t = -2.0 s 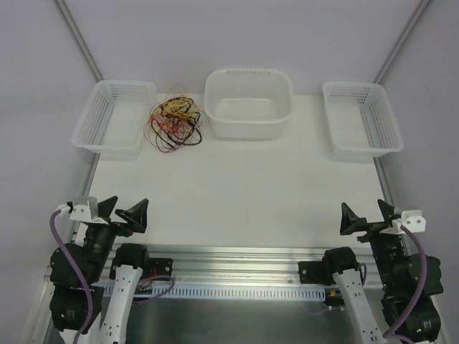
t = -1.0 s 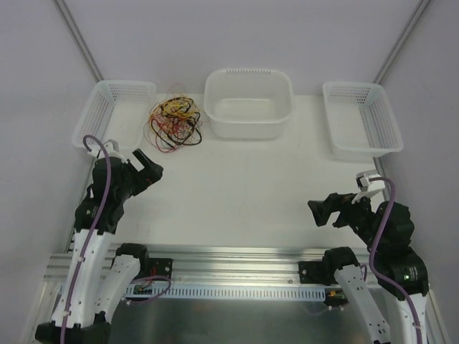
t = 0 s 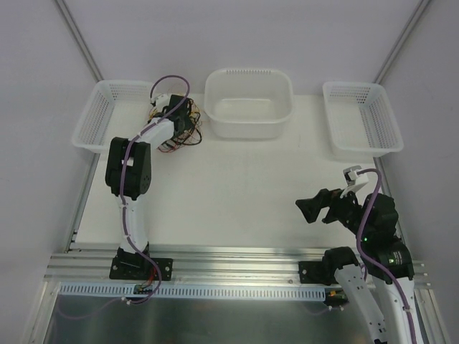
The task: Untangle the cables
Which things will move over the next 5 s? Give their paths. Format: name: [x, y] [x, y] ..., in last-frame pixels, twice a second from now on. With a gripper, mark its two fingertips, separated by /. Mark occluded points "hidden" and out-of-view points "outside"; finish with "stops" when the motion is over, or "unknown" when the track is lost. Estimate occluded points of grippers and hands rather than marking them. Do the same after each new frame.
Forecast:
black USB cable: [174, 125] [174, 134] [204, 183] [241, 197] [242, 198] [242, 198] [242, 198] [242, 198] [242, 198] [241, 197] [240, 194]
tangle of red, yellow and black wires: [175, 123] [175, 132] [203, 179] [242, 195] [242, 196] [241, 196] [241, 196] [241, 196] [241, 196] [242, 196] [254, 193]
robot's left gripper: [165, 138]/[184, 127] [178, 148]/[179, 148] [213, 201]/[213, 201] [242, 215]/[248, 217] [219, 203]/[241, 207] [204, 209]/[224, 211] [199, 204]/[222, 204] [204, 213]/[217, 213] [212, 211]/[213, 211] [216, 208]/[217, 209] [212, 202]/[213, 202]
robot's right gripper: [297, 200]/[319, 195] [296, 202]/[317, 196] [293, 205]/[312, 199] [285, 212]/[303, 210] [272, 221]/[292, 216] [257, 221]/[279, 213] [257, 218]/[280, 210] [258, 217]/[281, 209] [253, 214]/[277, 206] [228, 207]/[250, 196] [253, 201]/[253, 201]

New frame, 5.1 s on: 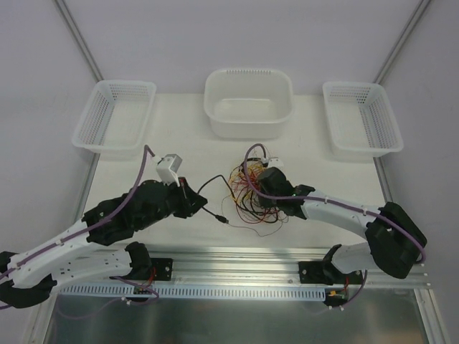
black USB cable: [240, 193] [231, 186] [240, 191] [236, 195] [238, 196] [241, 196] [242, 196] [240, 196] [235, 192] [220, 177] [196, 161]
tangle of red, yellow and black wires: [257, 193] [265, 194] [262, 195] [257, 196] [256, 196] [256, 196] [256, 196] [257, 197] [262, 197] [271, 194] [281, 193]
robot's left gripper: [206, 199]/[207, 199] [177, 180]/[177, 180] [216, 183]/[216, 183] [182, 207]/[183, 207] [173, 204]/[195, 197] [196, 190]/[219, 187] [199, 186]/[217, 185] [213, 187]/[214, 187] [218, 172]/[219, 172] [175, 128]/[176, 128] [81, 88]/[82, 88]
robot's right gripper: [261, 198]/[261, 198] [282, 197]/[291, 199] [269, 189]/[288, 183] [263, 203]/[281, 197] [263, 207]/[281, 201] [263, 206]/[281, 200] [264, 209]/[282, 203] [256, 206]/[277, 200] [244, 194]/[258, 192] [277, 190]/[278, 190] [301, 192]/[302, 192]

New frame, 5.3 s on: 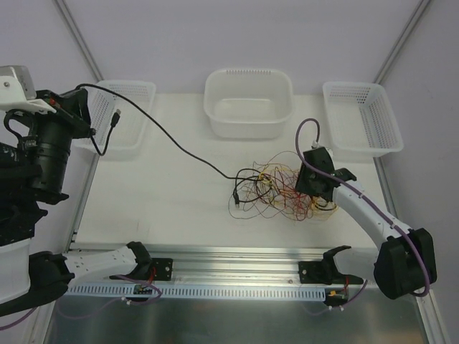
black USB cable: [183, 153] [201, 171] [212, 183] [208, 183] [209, 176] [230, 169] [251, 162] [252, 163] [262, 159] [269, 162] [301, 160]
tangle of red, yellow and black wires: [287, 192] [278, 198] [273, 201] [274, 203] [276, 206] [272, 201] [268, 195] [269, 196] [267, 196] [221, 190] [200, 194]
robot's left gripper: [81, 86]/[83, 86] [185, 134]/[186, 134] [184, 139]/[185, 139] [182, 138]/[183, 138] [170, 142]/[199, 148] [176, 158]/[203, 168] [224, 182]/[245, 192] [237, 180]/[256, 187] [236, 178]/[237, 178] [173, 167]/[174, 167] [139, 177]/[140, 177]
robot's right gripper: [297, 188]/[304, 190] [270, 184]/[287, 177] [234, 221]/[241, 205] [229, 231]/[231, 225] [224, 198]/[224, 198] [250, 148]/[251, 148] [251, 156]/[251, 156] [250, 157]/[250, 157] [265, 159]/[265, 159] [322, 153]/[322, 153] [383, 145]/[383, 145]

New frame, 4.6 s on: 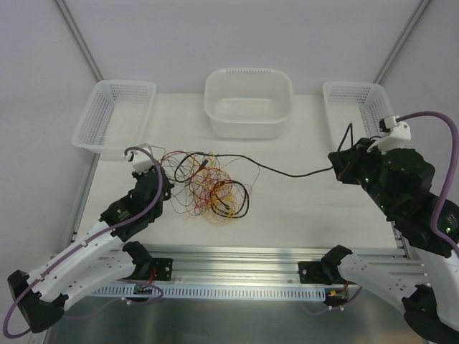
black USB cable: [271, 163] [312, 159] [289, 172] [263, 185] [258, 188] [258, 188] [257, 189] [261, 190] [281, 187] [297, 185] [294, 211]
tangle of red, yellow and black wires: [208, 188] [197, 197] [194, 197] [196, 197] [196, 197] [196, 197] [196, 197] [198, 197] [201, 195] [196, 198] [196, 198]
robot's left gripper: [161, 168]/[162, 168] [134, 178]/[134, 178] [142, 175]/[143, 175] [155, 178]/[156, 178] [157, 178]/[158, 178] [157, 178]/[157, 178] [157, 178]/[157, 178] [155, 178]/[156, 178] [148, 177]/[149, 177] [142, 180]/[143, 180] [141, 180]/[147, 179]
robot's right gripper: [333, 153]/[333, 153] [391, 146]/[391, 146] [309, 190]/[310, 190] [275, 200]/[294, 194] [253, 178]/[267, 165] [233, 181]/[241, 169] [224, 171]/[231, 162] [231, 163]/[231, 163] [284, 139]/[284, 139] [327, 130]/[327, 130] [308, 177]/[308, 177]

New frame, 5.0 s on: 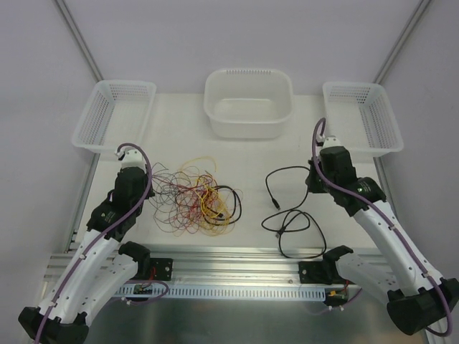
black USB cable: [294, 214] [293, 221] [287, 213] [283, 206] [283, 206] [284, 201] [289, 173] [313, 133] [356, 114] [371, 100] [354, 112]
robot's left gripper: [141, 180]/[147, 179] [140, 180]/[150, 179] [141, 180]/[152, 179] [142, 181]/[153, 180] [142, 181]/[153, 180] [142, 181]/[153, 180] [142, 181]/[153, 180] [143, 181]/[154, 180] [145, 181]/[155, 180] stops
robot's right gripper: [309, 181]/[309, 181] [304, 221]/[320, 223] [304, 217]/[321, 222] [286, 210]/[303, 214] [287, 216]/[297, 218] [292, 216]/[292, 216] [300, 167]/[300, 167] [335, 119]/[335, 119] [390, 98]/[390, 98] [402, 89]/[402, 89] [361, 102]/[367, 109]

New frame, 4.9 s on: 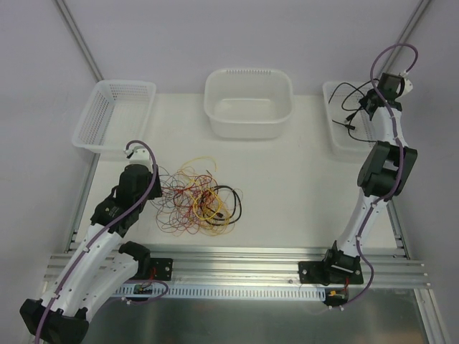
tangle of red, yellow and black wires: [195, 199] [195, 199] [195, 199] [198, 198] [221, 189] [253, 180] [225, 199] [226, 199] [227, 199] [226, 199] [222, 200]
robot's left gripper: [147, 182]/[158, 181] [146, 180]/[157, 180] [151, 181]/[162, 181] [155, 182]/[165, 182] [157, 183]/[167, 183] [158, 181]/[169, 182] [161, 181]/[171, 182] [175, 182]/[193, 184] [218, 179]/[243, 183] [225, 186]/[243, 189] [221, 197]/[222, 197]
robot's right gripper: [365, 102]/[368, 105] [360, 84]/[375, 99] [242, 152]/[261, 151] [205, 210]/[219, 204] [243, 183]/[243, 183] [252, 155]/[252, 155] [231, 195]/[235, 193] [239, 178]/[262, 172] [279, 190]/[304, 192] [273, 191]/[295, 194] [260, 193]/[278, 193]

